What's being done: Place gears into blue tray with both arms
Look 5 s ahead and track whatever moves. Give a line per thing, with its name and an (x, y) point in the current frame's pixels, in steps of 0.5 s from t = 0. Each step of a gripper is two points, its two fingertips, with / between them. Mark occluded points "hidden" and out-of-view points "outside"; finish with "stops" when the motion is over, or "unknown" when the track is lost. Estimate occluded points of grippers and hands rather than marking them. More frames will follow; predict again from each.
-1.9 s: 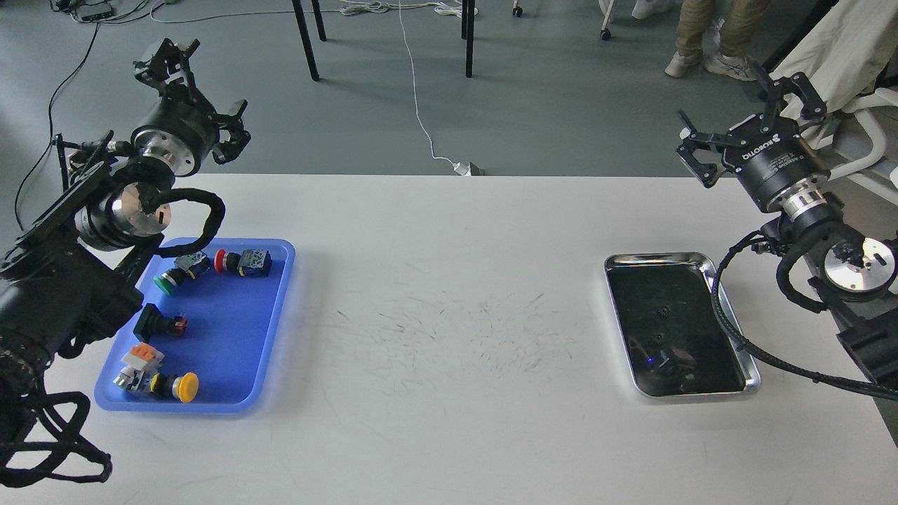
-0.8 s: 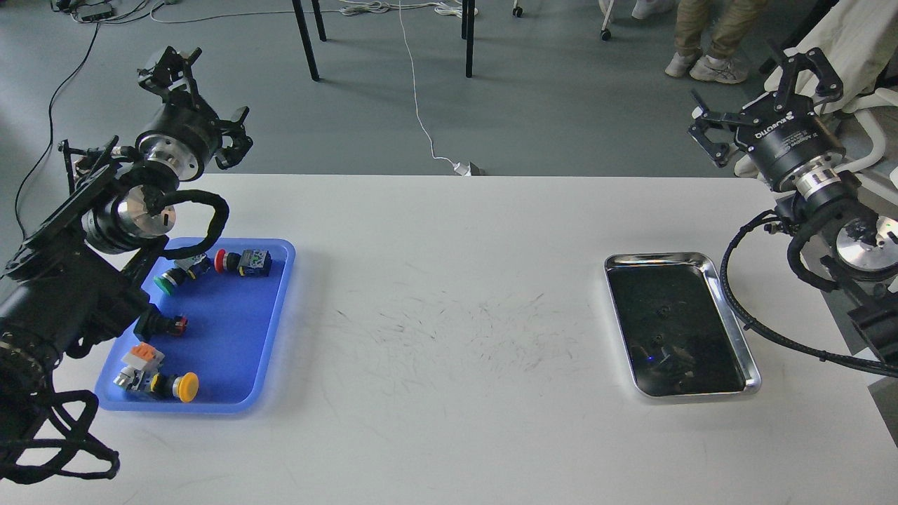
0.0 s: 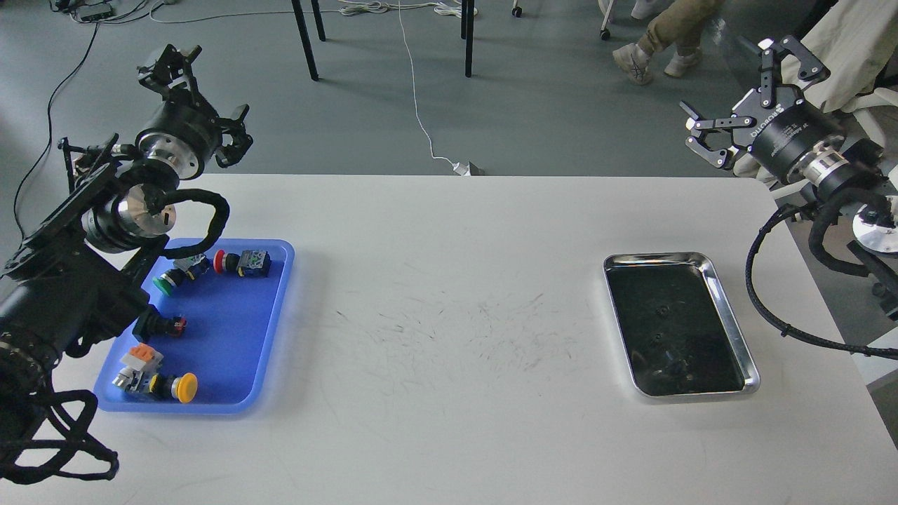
small black gear: (654, 309) (654, 309) (654, 309) (654, 309) (654, 308) (653, 307) (653, 306) (619, 243) (495, 244) (416, 272) (407, 326)
robot's left gripper: (194, 54)/(240, 106) (194, 53)/(240, 105) (176, 45)/(225, 97) (173, 43)/(222, 95) (170, 44)/(219, 96) (161, 44)/(211, 96) (156, 44)/(207, 96) (153, 44)/(203, 96) (145, 42)/(196, 95) (140, 42)/(192, 95) (129, 39)/(182, 92)
robot's right gripper: (738, 40)/(683, 99) (643, 169)/(683, 207) (696, 280)/(754, 281) (656, 285)/(709, 283) (629, 301)/(680, 298) (643, 306)/(686, 303) (657, 308)/(661, 308) (635, 248)/(636, 248) (402, 227)/(403, 228) (418, 261)/(419, 261) (412, 332)/(413, 333)

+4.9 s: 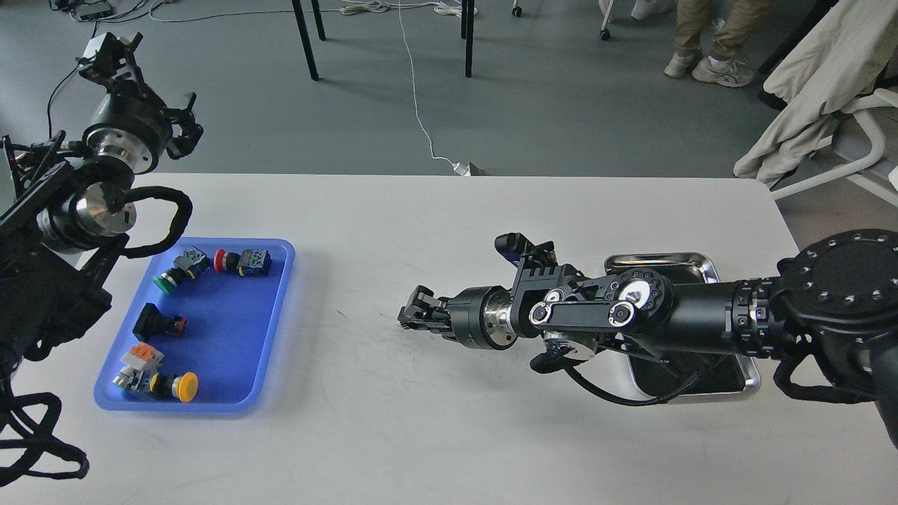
small black gear: (406, 321) (410, 339) (412, 344) (413, 345) (413, 345) (413, 345) (413, 345) (413, 345) (411, 340) (398, 298) (385, 256)
robot's left gripper: (133, 41)/(186, 94) (129, 39)/(182, 92) (139, 44)/(191, 96) (138, 43)/(190, 96) (219, 30)/(250, 89) (426, 148)/(396, 171) (441, 319)/(402, 286) (450, 352)/(415, 315) (424, 352)/(407, 335) (417, 348)/(415, 346) (398, 266)/(396, 264)
robot's right gripper: (407, 315)/(408, 315) (406, 333)/(422, 343) (391, 271)/(432, 299) (405, 174)/(446, 211) (693, 9)/(679, 86) (892, 14)/(818, 85) (766, 117)/(706, 162) (758, 159)/(706, 211) (762, 163)/(710, 214) (763, 161)/(711, 212) (766, 153)/(712, 204)

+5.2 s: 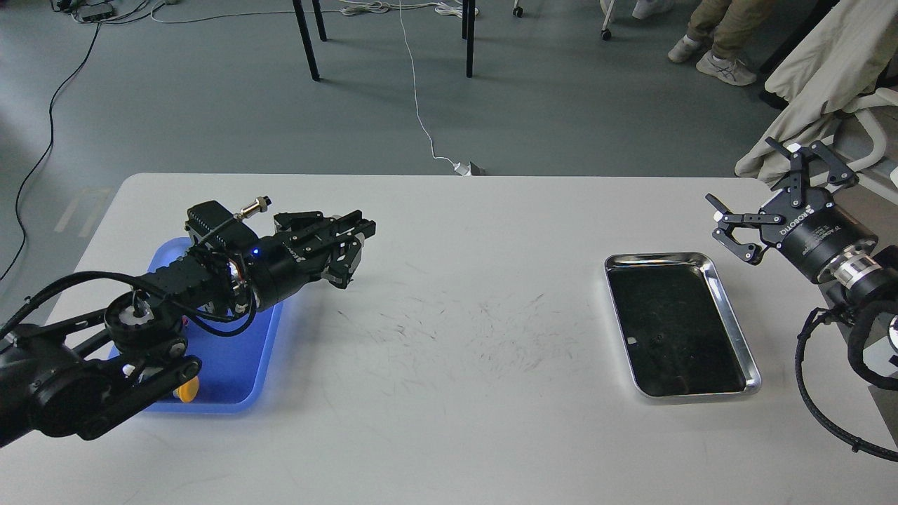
small black gear: (366, 226) (307, 186) (271, 204) (236, 265) (218, 293) (215, 303) stops
robot's left gripper: (370, 226)/(368, 224) (313, 176)/(310, 174) (273, 193)/(271, 192) (239, 265)/(237, 264) (218, 290)/(213, 289) (227, 301)/(202, 295) (223, 212)/(178, 206) (239, 25)/(222, 66) (235, 7)/(267, 69) outside/(253, 41) outside/(236, 44)
robot's right gripper: (768, 142)/(712, 193) (763, 134)/(708, 186) (771, 129)/(715, 182) (770, 131)/(714, 184) (772, 139)/(717, 191) (773, 137)/(718, 189) (776, 129)/(720, 182) (793, 112)/(732, 166) (830, 84)/(769, 148) (799, 131)/(801, 194) (719, 266)/(768, 290)

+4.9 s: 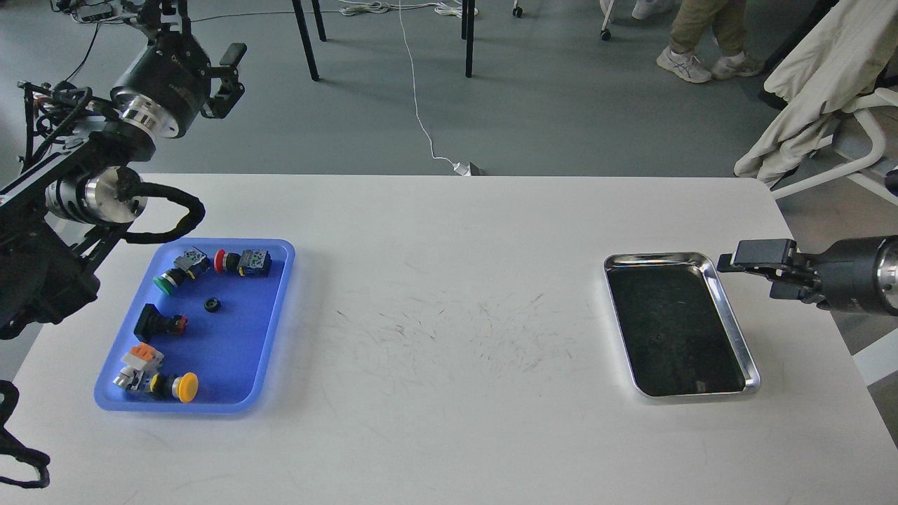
small black gear: (652, 335) (652, 335) (652, 335) (652, 335) (652, 335) (652, 335) (652, 335) (652, 335) (648, 335) (578, 314) (418, 314)
robot's left gripper: outside/(237, 43) outside/(234, 51) outside/(223, 53) outside/(221, 53) outside/(221, 54) outside/(217, 52) outside/(217, 53) outside/(216, 52) outside/(216, 52) outside/(214, 52) outside/(206, 48)
robot's right gripper: (732, 238)/(778, 268) (663, 304)/(713, 315) (637, 331)/(685, 331) (635, 333)/(662, 332) (655, 322)/(656, 322) (635, 298)/(687, 293) (645, 321)/(696, 315) (638, 341)/(662, 338) (647, 340)/(648, 340) (625, 274)/(625, 274) (431, 291)/(431, 291)

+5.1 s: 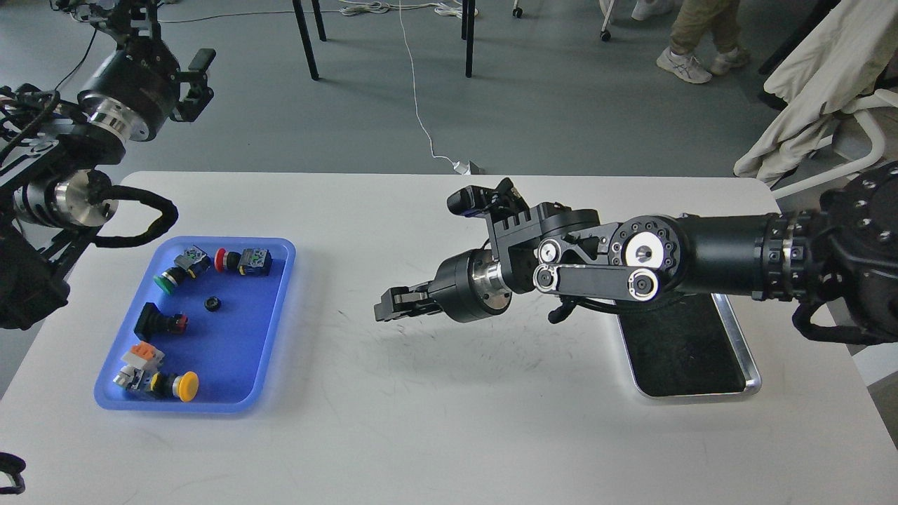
small black gear: (382, 314) (377, 318) (382, 334) (387, 346) (387, 346) (387, 346) (387, 346) (387, 346) (388, 346) (389, 346) (334, 296)
robot's left gripper: outside/(205, 48) outside/(204, 47) outside/(202, 46) outside/(196, 46) outside/(198, 58) (217, 22)/(234, 82) (358, 244)/(321, 232) (395, 338)/(361, 295) (409, 351)/(380, 320) (399, 352)/(395, 348) (327, 275)/(324, 272)
robot's right gripper: (395, 308)/(396, 308) (389, 308)/(390, 308) (385, 346)/(387, 346) (376, 335)/(416, 349) (351, 187)/(382, 225) (696, 7)/(644, 71) (782, 101)/(719, 152) (771, 118)/(711, 169) (771, 129)/(712, 179) stops

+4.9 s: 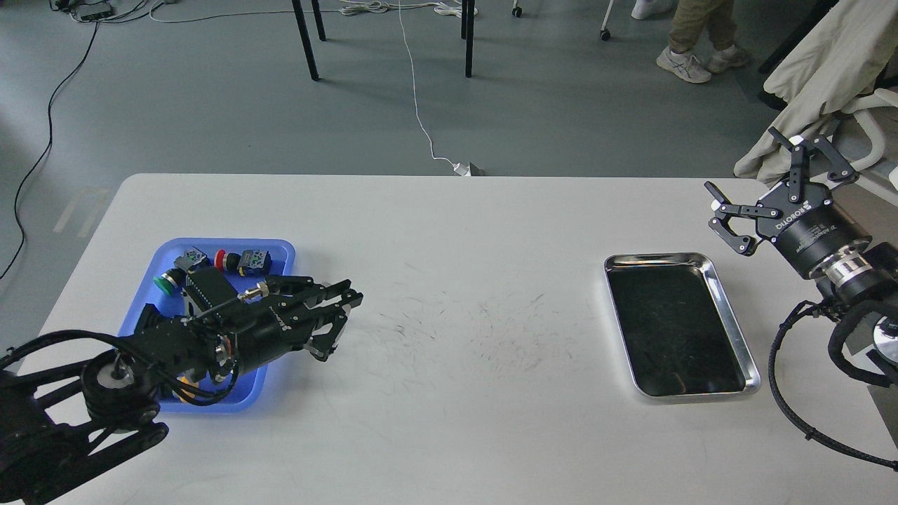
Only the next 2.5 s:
small black gear: (351, 295) (259, 301) (225, 318) (225, 328) stops
robot's left gripper: (356, 296)/(353, 292) (232, 277)/(228, 274) (227, 320)/(220, 316) (232, 323)/(185, 299) (195, 136)/(146, 140) (178, 61)/(192, 118)
robot's right gripper: (770, 130)/(711, 179) (770, 128)/(711, 177) (769, 127)/(710, 176) (771, 126)/(711, 175) (775, 113)/(714, 164) (747, 109)/(686, 157)

